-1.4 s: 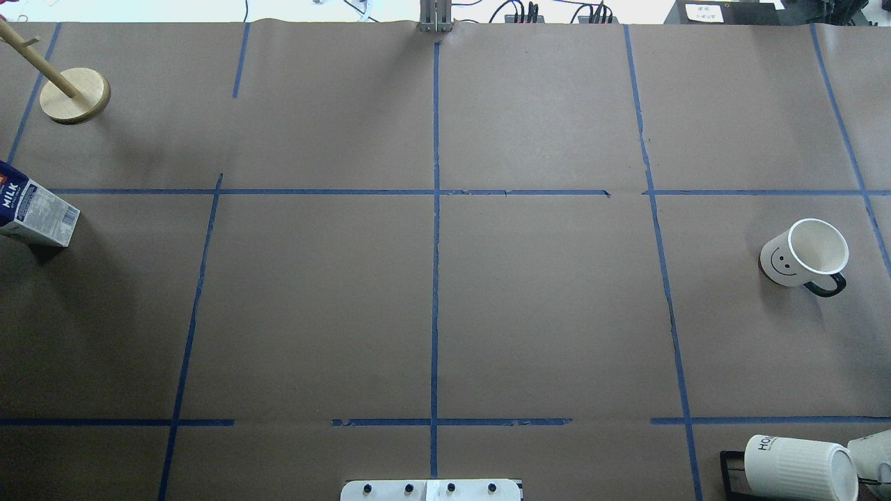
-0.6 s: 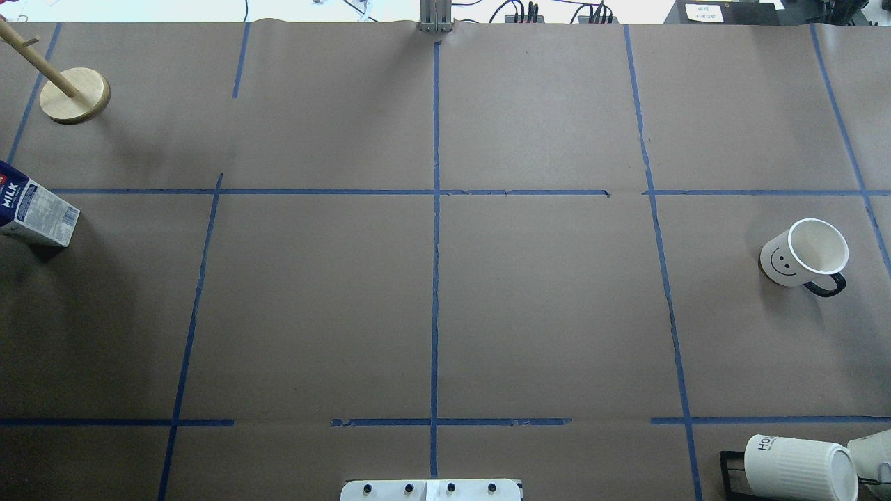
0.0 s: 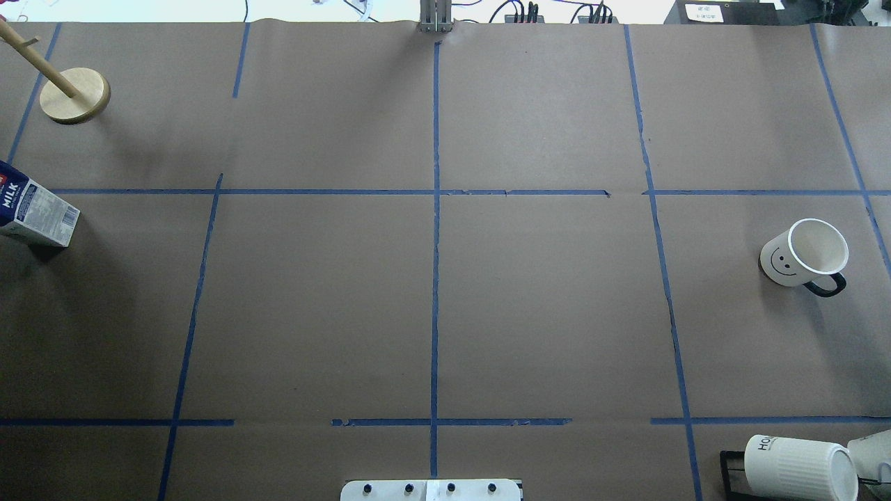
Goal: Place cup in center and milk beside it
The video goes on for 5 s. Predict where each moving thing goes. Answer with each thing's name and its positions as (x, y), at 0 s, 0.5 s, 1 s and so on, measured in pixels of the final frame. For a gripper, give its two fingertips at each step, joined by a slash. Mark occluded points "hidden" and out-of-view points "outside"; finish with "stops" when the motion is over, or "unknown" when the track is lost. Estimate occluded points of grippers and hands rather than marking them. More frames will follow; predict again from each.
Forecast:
white mug with black handle: (805, 255) (804, 255) (804, 255) (803, 255) (772, 249) (513, 222) (453, 204) (437, 197) stops
robot's left gripper: outside outside outside outside outside outside outside outside outside/(0, 177) outside/(34, 191) outside/(44, 215)
robot's right gripper: outside (834, 227)/(885, 227) (816, 249)/(866, 247) (817, 259)/(843, 258) (757, 243)/(760, 243) (530, 232)/(534, 233) (453, 210)/(456, 211) (460, 206)/(466, 208) (463, 198)/(500, 211) (462, 202)/(513, 219) (459, 209)/(510, 225)

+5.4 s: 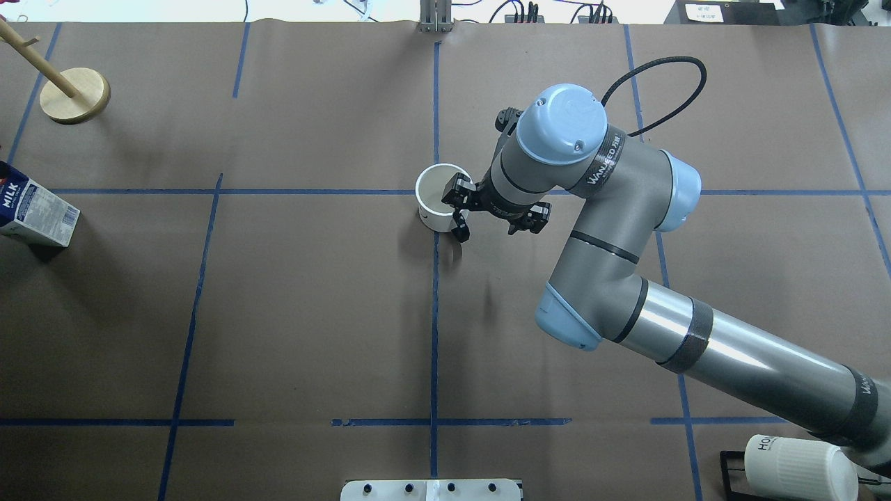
blue and white milk carton: (31, 207) (112, 183) (193, 158) (271, 160) (347, 172) (387, 178) stops
robot's left gripper: (9, 228)/(52, 224) (35, 213)/(56, 211) (165, 162)/(188, 159) (307, 163)/(330, 159) (372, 179)/(394, 175) (382, 178)/(406, 173) (354, 150)/(408, 136) (205, 106)/(266, 104) outside/(43, 117) outside outside
robot's right gripper: (458, 212)/(508, 228) (462, 211)/(513, 228) (555, 201)/(608, 218) (581, 203)/(634, 218) (578, 206)/(631, 221) (577, 206)/(630, 220) (582, 198)/(635, 214) (664, 162)/(718, 179) (808, 184)/(860, 188) (880, 192)/outside (889, 195)/outside

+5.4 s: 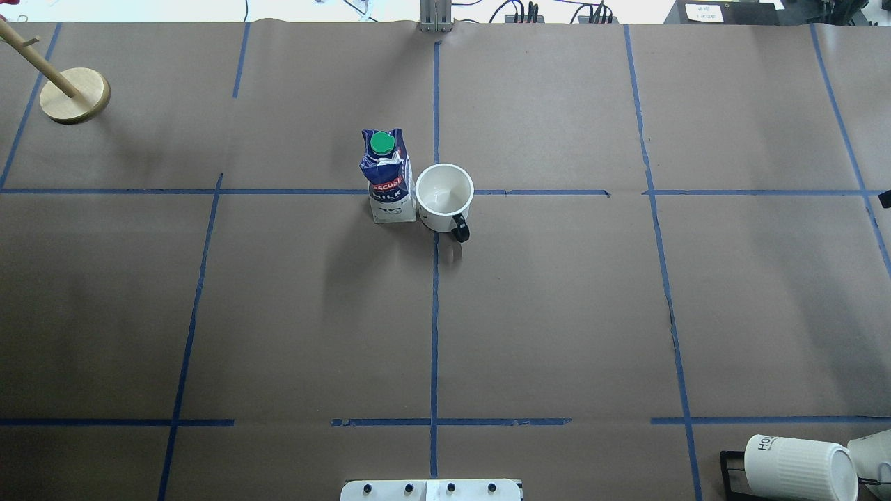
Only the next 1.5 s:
robot's right gripper: (884, 204)/outside outside outside outside

